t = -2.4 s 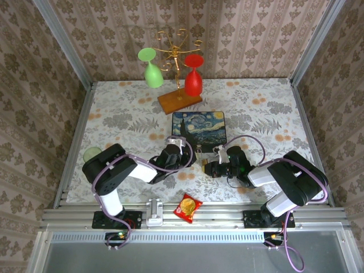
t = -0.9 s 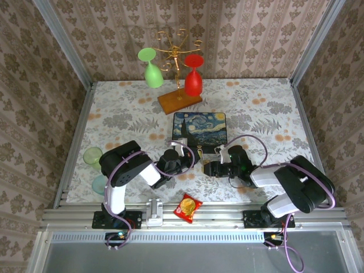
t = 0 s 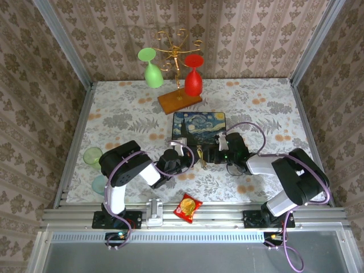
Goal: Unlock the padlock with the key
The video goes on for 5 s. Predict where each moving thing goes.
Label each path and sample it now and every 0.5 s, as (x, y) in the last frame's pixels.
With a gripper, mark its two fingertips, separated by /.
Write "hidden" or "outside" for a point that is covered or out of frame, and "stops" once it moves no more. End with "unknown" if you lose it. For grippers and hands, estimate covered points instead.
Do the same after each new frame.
Starry Night painted box: (199, 132) (197, 130) (197, 130) (195, 131) (195, 131) (195, 130) (195, 130) (194, 129) (193, 129) stops
brass padlock: (202, 159) (200, 157) (200, 158) (200, 158) (202, 159) (202, 159) (201, 158) (201, 157) (203, 155) (204, 153) (205, 152)
robot's left gripper: (200, 152)/(200, 152) (198, 150)/(198, 150) (198, 152)/(198, 151) (197, 152)/(197, 152) (192, 148)/(198, 147) (191, 129)/(199, 131) (192, 132)/(197, 134) (193, 131)/(197, 134) (193, 132)/(197, 134) (192, 131)/(197, 134) (187, 131)/(199, 142)
robot's right gripper: (202, 155)/(208, 155) (200, 151)/(202, 151) (200, 156)/(202, 155) (198, 156)/(199, 156) (201, 156)/(201, 156) (201, 157)/(201, 157) (203, 155)/(204, 155) (204, 152)/(204, 152) (209, 149)/(209, 149) stops

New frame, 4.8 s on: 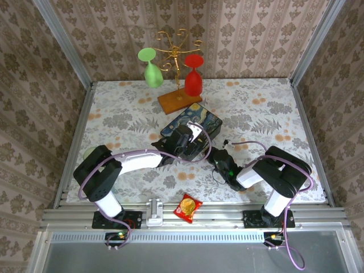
brass padlock: (205, 152) (205, 152) (205, 150) (206, 148) (210, 146) (215, 148) (228, 154) (241, 161) (238, 163) stops
robot's left gripper: (187, 131)/(198, 140) (190, 136)/(201, 148) (192, 140)/(198, 148) (193, 141)/(199, 148) (194, 141)/(199, 148) (193, 142)/(199, 148) (188, 143)/(193, 151) (180, 143)/(186, 152) (168, 144)/(177, 157) (153, 145)/(167, 159) (141, 143)/(161, 150)
robot's right gripper: (208, 147)/(208, 148) (208, 148)/(208, 148) (209, 148)/(210, 148) (209, 144)/(209, 144) (212, 142)/(212, 142) (219, 142)/(219, 142) (231, 146)/(231, 146) (245, 159)/(245, 159) (239, 159)/(240, 159) (237, 157)/(237, 157) (233, 153)/(237, 154)

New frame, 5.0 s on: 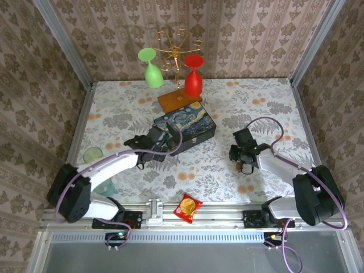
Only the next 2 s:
robot's left gripper: (142, 143)/(161, 150) (154, 146)/(173, 151) (143, 139)/(163, 140) (112, 130)/(134, 127) (105, 132)/(125, 131)
robot's right gripper: (233, 153)/(237, 154) (234, 145)/(244, 148) (242, 141)/(255, 146) (251, 129)/(270, 133) (251, 127)/(269, 130)

